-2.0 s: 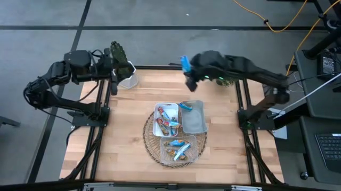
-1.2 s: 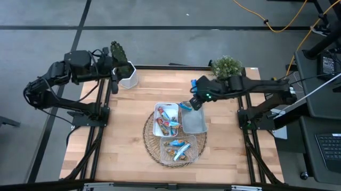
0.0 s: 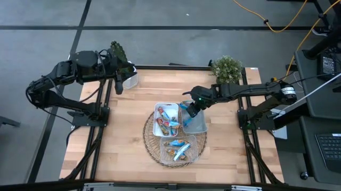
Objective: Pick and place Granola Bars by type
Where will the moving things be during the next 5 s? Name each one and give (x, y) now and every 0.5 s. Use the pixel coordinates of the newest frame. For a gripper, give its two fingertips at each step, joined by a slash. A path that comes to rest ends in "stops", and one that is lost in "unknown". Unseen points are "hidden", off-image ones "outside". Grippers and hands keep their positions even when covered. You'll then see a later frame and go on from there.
light blue and red granola bar: (172, 124) (172, 124) (172, 124) (172, 124) (172, 124) (172, 124) (171, 123) (169, 122) (167, 120) (165, 118) (164, 117)
robot's left gripper: (135, 66)/(137, 73) (135, 66)/(137, 73) (136, 67)/(138, 73) (150, 85)/(150, 92) (164, 108)/(162, 113) (168, 121)/(166, 126) (169, 121)/(167, 126) (167, 121)/(167, 122) (168, 116)/(168, 116) (162, 113)/(162, 113) (162, 112)/(161, 116)
robot's right gripper: (189, 109)/(193, 106) (182, 112)/(186, 108) (181, 125)/(182, 119) (183, 116)/(184, 109) (197, 101)/(200, 94) (200, 101)/(201, 94) (200, 102)/(201, 95) stops

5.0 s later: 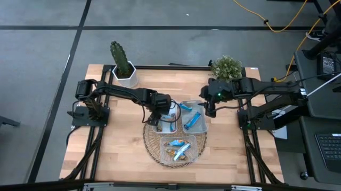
blue and silver granola bar: (185, 107) (185, 107) (185, 107) (185, 107) (187, 107) (191, 106) (194, 110) (192, 114) stops
robot's left gripper: (162, 112)/(161, 116) (169, 95)/(169, 103) (170, 79)/(171, 88) (170, 78)/(171, 86) (169, 78)/(171, 86) (169, 80)/(170, 88) (169, 80)/(170, 88) (165, 77)/(167, 86) (139, 69)/(141, 77) (109, 73)/(109, 81) (121, 86)/(121, 93)
robot's right gripper: (199, 104)/(200, 96) (190, 109)/(191, 101) (186, 110)/(187, 102) (186, 110)/(186, 107) (189, 111)/(189, 111) (192, 107)/(192, 107) (195, 112)/(196, 111) (196, 109)/(197, 104) (216, 83)/(219, 77) (227, 79)/(230, 73) (227, 80)/(230, 74)

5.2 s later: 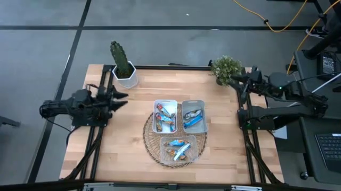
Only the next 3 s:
robot's left gripper: (128, 94)/(128, 101) (136, 100)/(136, 107) stops
robot's right gripper: (227, 82)/(230, 77) (226, 94)/(226, 87) (223, 106)/(222, 100) (219, 111)/(218, 105) (214, 113)/(213, 107) (214, 116)/(213, 111) (214, 116)/(213, 111)

